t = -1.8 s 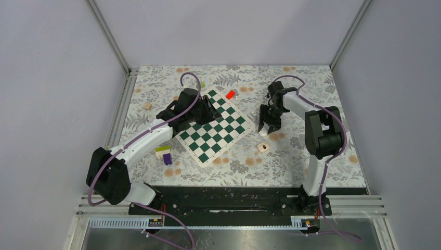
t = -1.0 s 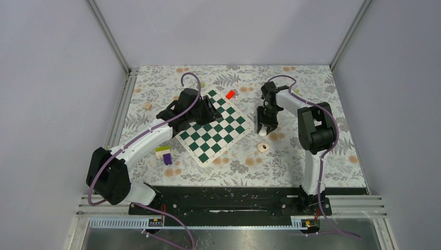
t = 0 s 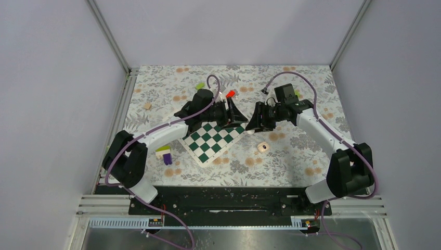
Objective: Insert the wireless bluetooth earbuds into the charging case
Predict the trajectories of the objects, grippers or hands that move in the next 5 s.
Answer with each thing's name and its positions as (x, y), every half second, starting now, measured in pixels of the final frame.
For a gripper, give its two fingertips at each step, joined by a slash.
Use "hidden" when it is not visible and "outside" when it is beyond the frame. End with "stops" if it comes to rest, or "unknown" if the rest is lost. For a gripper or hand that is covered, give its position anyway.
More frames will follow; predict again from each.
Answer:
white charging case: (251, 131) (251, 131) (247, 131) (246, 131) (246, 127) (247, 123) (247, 120) (247, 116) stops
robot's left gripper: (240, 125)/(247, 120) (243, 126)/(249, 122) (244, 123)/(248, 121) (245, 122)/(248, 120) (244, 123)/(247, 122) (246, 115)/(248, 112) (249, 110)/(249, 107) (249, 108)/(249, 105) (249, 114)/(249, 104) (247, 113)/(247, 107) (247, 111)/(247, 108)
robot's right gripper: (247, 129)/(252, 131) (246, 129)/(252, 130) (245, 129)/(250, 130) (241, 130)/(247, 130) (242, 126)/(254, 127) (241, 123)/(249, 125) (240, 113)/(245, 117) stops

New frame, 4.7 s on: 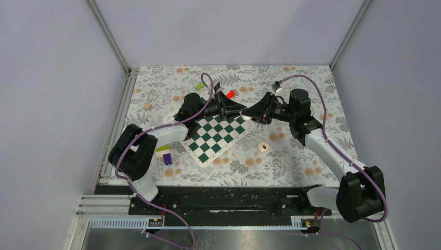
robot's right gripper: (242, 113)/(244, 115) (247, 111)/(250, 115) (249, 110)/(250, 112) (251, 111)/(252, 113) (255, 107)/(257, 110) (254, 111)/(258, 114) (247, 115)/(251, 118) (247, 114)/(250, 115) stops

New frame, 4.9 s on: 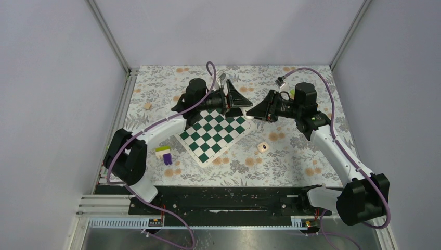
white charging case: (248, 114) (248, 118) (248, 123) (248, 126) (247, 127) (247, 129) (248, 129) (248, 128) (246, 127) (240, 111) (241, 102)
robot's left gripper: (246, 112)/(252, 103) (222, 96)/(237, 97) (228, 113)/(237, 135) (235, 122)/(240, 144) (239, 123)/(243, 142) (243, 122)/(246, 139) (244, 124)/(246, 130) (243, 124)/(244, 128) (240, 128)/(242, 132) (235, 122)/(237, 126) (238, 106)/(239, 106)
robot's right gripper: (247, 113)/(249, 115) (246, 113)/(248, 116) (247, 120)/(249, 123) (247, 124)/(248, 129) (246, 127)/(247, 132) (246, 126)/(247, 131) (247, 127)/(247, 132) (246, 118)/(245, 130) (253, 113)/(253, 124) (253, 121)/(255, 130) (258, 119)/(262, 121)

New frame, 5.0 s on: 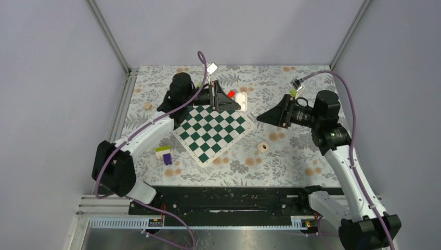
white charging case: (241, 102) (240, 101) (240, 100) (240, 99) (240, 99) (240, 99) (239, 99) (241, 107) (253, 128) (262, 136) (271, 139)
robot's left gripper: (240, 106)/(241, 106) (239, 106)/(237, 105) (238, 105)/(236, 105) (238, 105)/(236, 104) (238, 104)/(236, 104) (238, 104)/(236, 104) (240, 105)/(234, 103) (226, 98)/(218, 93) (226, 100)/(237, 96) (225, 107)/(242, 106) (235, 106)/(248, 103)
robot's right gripper: (257, 117)/(261, 118) (258, 97)/(255, 96) (258, 97)/(251, 96) (249, 100)/(242, 99) (246, 101)/(242, 100) (243, 101)/(241, 100) (242, 100)/(241, 100) (240, 103)/(240, 104) (253, 124)/(255, 126) (269, 138)/(272, 140) (273, 138)/(276, 140)

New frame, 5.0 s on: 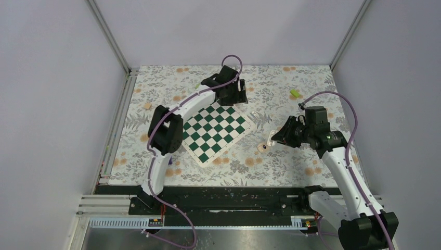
white charging case: (271, 140) (271, 139) (271, 139) (271, 139) (270, 139) (265, 138) (266, 140) (265, 140) (263, 140) (262, 138) (263, 131)
white earbud: (254, 114) (254, 114) (254, 114) (254, 113) (258, 110) (257, 99) (250, 94) (240, 97) stops
robot's left gripper: (234, 105)/(247, 102) (249, 110)/(258, 108) (249, 113)/(256, 110) (252, 112)/(255, 111) (253, 111)/(255, 110) (255, 97)/(256, 96) (246, 89)/(246, 89) (237, 98)/(237, 98) stops
robot's right gripper: (273, 138)/(276, 140) (274, 139)/(276, 140) (274, 139)/(277, 140) (274, 139)/(277, 140) (273, 139)/(276, 140) (268, 138)/(270, 139) (268, 141)/(270, 140) (269, 141)/(271, 140) (265, 147)/(266, 145) (264, 138)/(266, 136) (264, 134)/(267, 134)

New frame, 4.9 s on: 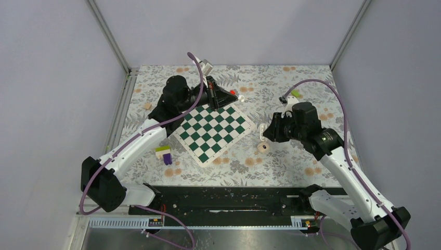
white charging case: (263, 132) (265, 128) (258, 119) (251, 114) (245, 110) (242, 109) stops
white earbud: (241, 98) (238, 99) (242, 106) (242, 103) (242, 100) (241, 101) (240, 103) (238, 105) (238, 107) stops
robot's left gripper: (237, 97)/(237, 97) (235, 98)/(235, 98) (238, 106)/(238, 106) (240, 101)/(240, 101) (239, 99)/(239, 99) (239, 102)/(239, 102) (238, 107)/(238, 107) (235, 105)/(235, 105) (235, 107)/(235, 107) (235, 110)/(235, 110) (236, 112)/(236, 113)
robot's right gripper: (264, 133)/(267, 133) (266, 129)/(269, 130) (259, 120)/(262, 122) (256, 115)/(257, 117) (247, 110)/(248, 113) (246, 107)/(247, 111) stops

